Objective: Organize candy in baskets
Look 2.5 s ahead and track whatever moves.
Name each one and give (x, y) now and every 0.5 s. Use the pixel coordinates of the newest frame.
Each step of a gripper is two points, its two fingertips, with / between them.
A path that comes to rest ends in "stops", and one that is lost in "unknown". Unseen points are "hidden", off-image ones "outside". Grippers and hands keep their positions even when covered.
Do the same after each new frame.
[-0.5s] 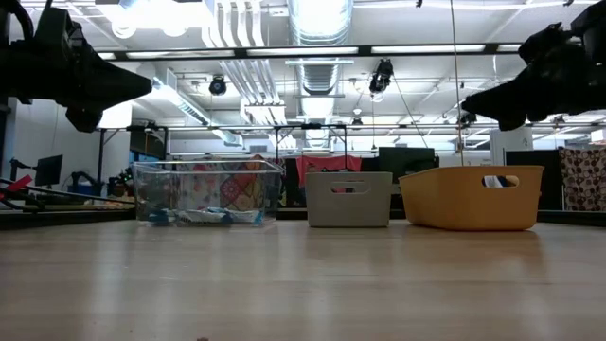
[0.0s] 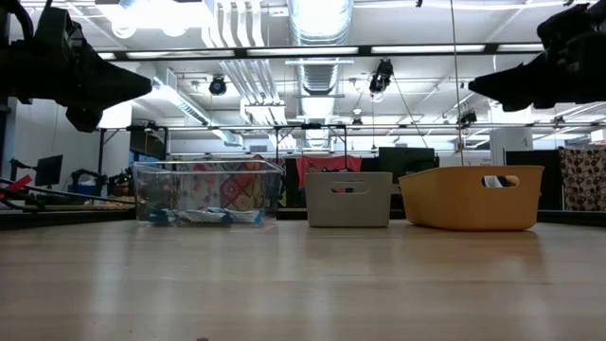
robot's right gripper: (474, 95)/(468, 98) (487, 83)/(478, 85) (493, 79)/(483, 82) (492, 84)/(482, 88) stops

